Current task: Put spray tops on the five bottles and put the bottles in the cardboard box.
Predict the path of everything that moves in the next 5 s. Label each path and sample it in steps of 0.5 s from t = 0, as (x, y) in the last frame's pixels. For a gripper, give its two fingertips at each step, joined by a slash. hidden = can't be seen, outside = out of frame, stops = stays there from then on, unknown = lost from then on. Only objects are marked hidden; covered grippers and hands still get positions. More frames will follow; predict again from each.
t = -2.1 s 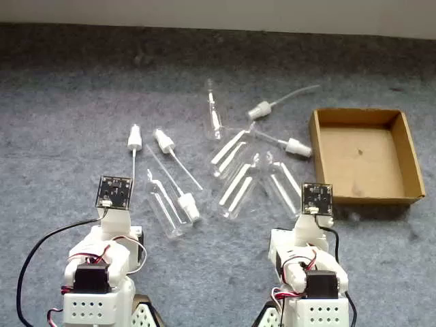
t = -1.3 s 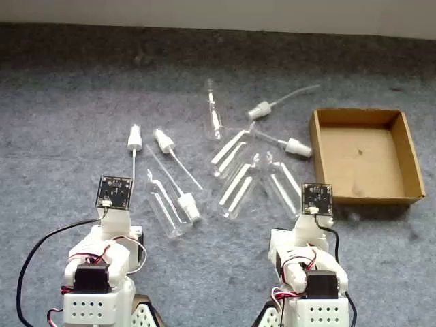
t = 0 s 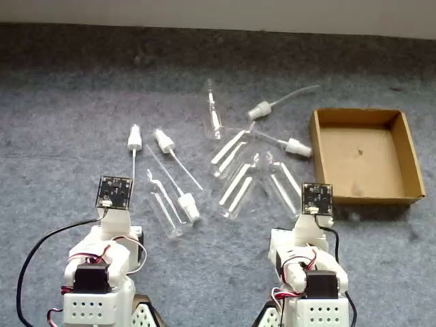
right gripper: (281, 229)/(289, 230) (278, 231)/(289, 229) (304, 215)/(337, 207) (312, 202)/(356, 190) (302, 196)/(345, 183) (288, 196)/(328, 183) (274, 197)/(310, 183) (269, 194)/(302, 180) (276, 187)/(309, 174) (284, 179)/(316, 168) (283, 188)/(317, 181)

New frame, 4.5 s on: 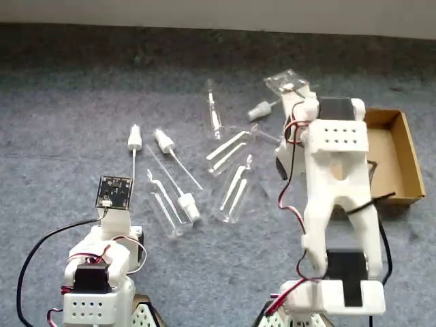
clear plastic bottle: hidden hidden hidden (300, 193) (298, 185) (287, 181) (283, 182) stops
left gripper: (125, 237)/(133, 237) (125, 237)/(133, 237) (125, 237)/(133, 237) (124, 237)/(133, 237) (123, 236)/(132, 236) (106, 213)/(114, 212) (100, 197)/(108, 196) (117, 174)/(130, 175) (122, 152)/(149, 153) (115, 141)/(146, 142) (120, 149)/(145, 150)
right gripper: (284, 179)/(316, 168) (283, 188)/(317, 181) (282, 196)/(319, 193) (281, 188)/(318, 188) (280, 176)/(316, 177) (268, 171)/(305, 171) (264, 173)/(300, 171) (264, 174)/(299, 172) stops

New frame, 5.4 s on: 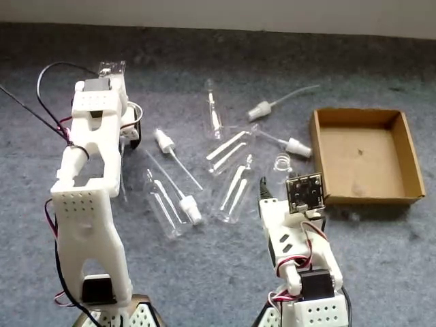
clear plastic bottle: (282, 185) (282, 185) (282, 186) (281, 187) (281, 187) (281, 187) (281, 187) (283, 176) (267, 178) (251, 179) (237, 181)
white spray top with tube: (123, 153) (122, 153) (122, 153) (121, 153) (120, 153) (116, 148) (108, 131) (113, 90) (135, 88) (156, 87) (190, 86)
white spray top with tube: (173, 154) (178, 153) (185, 151) stops
left gripper: (119, 147)/(133, 148) (116, 143)/(156, 141) (112, 136)/(155, 137) (112, 136)/(146, 138) (115, 142)/(133, 146) (114, 138)/(127, 141) (106, 120)/(119, 123) (112, 68)/(129, 69) (127, 67)/(152, 68) (142, 67)/(175, 67) (170, 67)/(208, 69)
right gripper: (263, 176)/(298, 173) (263, 176)/(298, 173) (263, 178)/(298, 174) (263, 179)/(298, 176) (263, 179)/(298, 176) (263, 179)/(298, 176) (263, 179)/(298, 176) (264, 166)/(298, 161) (246, 166)/(281, 159) (227, 167)/(263, 157) (213, 170)/(249, 157)

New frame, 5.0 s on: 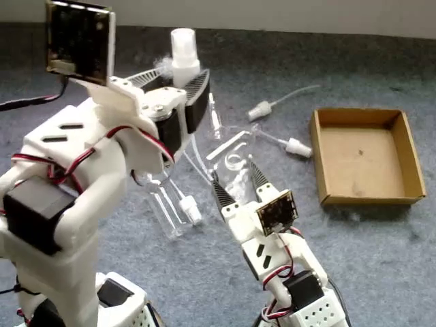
white spray top with tube: (190, 86) (217, 84) (230, 106) (233, 144) (226, 154) (228, 164) (227, 167) stops
left gripper: (170, 67)/(208, 69) (198, 61)/(236, 63) (213, 82)/(249, 93) (214, 129)/(246, 141) (208, 142)/(243, 147) (211, 154)/(242, 161) (210, 157)/(241, 166) stops
right gripper: (213, 170)/(249, 157) (213, 170)/(249, 159) (214, 172)/(249, 159) (217, 176)/(247, 162) (221, 178)/(251, 169) (214, 176)/(247, 163) (213, 176)/(244, 162) (214, 177)/(244, 161) (216, 178)/(245, 160) (217, 180)/(245, 158) (216, 181)/(240, 159)

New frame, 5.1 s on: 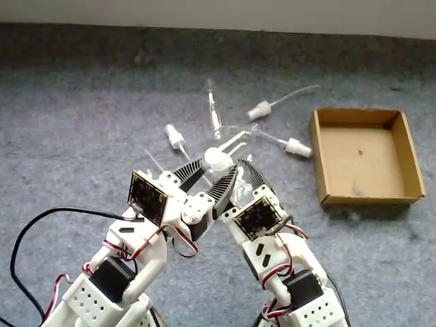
clear plastic bottle: (236, 183) (237, 183) (238, 181) (238, 182) (238, 183) (244, 181) (261, 179) (268, 181) (309, 170) (340, 146) (345, 129)
white spray top with tube: (224, 168) (227, 172) (229, 171) (230, 171) (230, 171) (236, 169) (254, 164) (262, 165) (305, 152) (339, 129) (350, 109)
left gripper: (206, 159)/(238, 164) (210, 163)/(240, 169) (210, 165)/(249, 180) (209, 167)/(249, 186) (193, 175)/(235, 195) (166, 184)/(204, 199) (126, 187)/(147, 186) (99, 201)/(117, 195) (119, 220)/(129, 219) (123, 233)/(132, 233) (124, 228)/(133, 228)
right gripper: (215, 181)/(239, 159) (215, 179)/(241, 161) (216, 177)/(245, 159) (217, 178)/(246, 160) (217, 179)/(246, 161) (223, 177)/(252, 160) (240, 174)/(271, 161) (248, 177)/(280, 167) (288, 161)/(328, 161) (320, 134)/(360, 133) (328, 118)/(364, 121)

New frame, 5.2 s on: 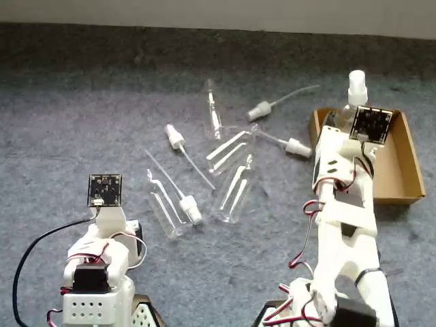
white spray top with tube: (354, 101) (350, 94) (347, 96) (346, 98) (347, 97) (349, 100) (351, 104) stops
left gripper: (124, 226)/(133, 226) (124, 226)/(133, 226) (124, 225)/(133, 225) (124, 225)/(133, 225) (124, 225)/(133, 225) (124, 225)/(133, 225) (124, 225)/(133, 225) (124, 225)/(133, 225) (124, 225)/(133, 225) (124, 228)/(133, 228) (126, 237)/(135, 237)
right gripper: (330, 111)/(365, 117) (330, 102)/(362, 109) (328, 100)/(359, 108) (328, 100)/(358, 108) (329, 100)/(359, 108) (329, 104)/(362, 111) (328, 108)/(369, 116) (334, 105)/(381, 117) (333, 122)/(383, 131) (329, 144)/(378, 152) (315, 178)/(354, 185)

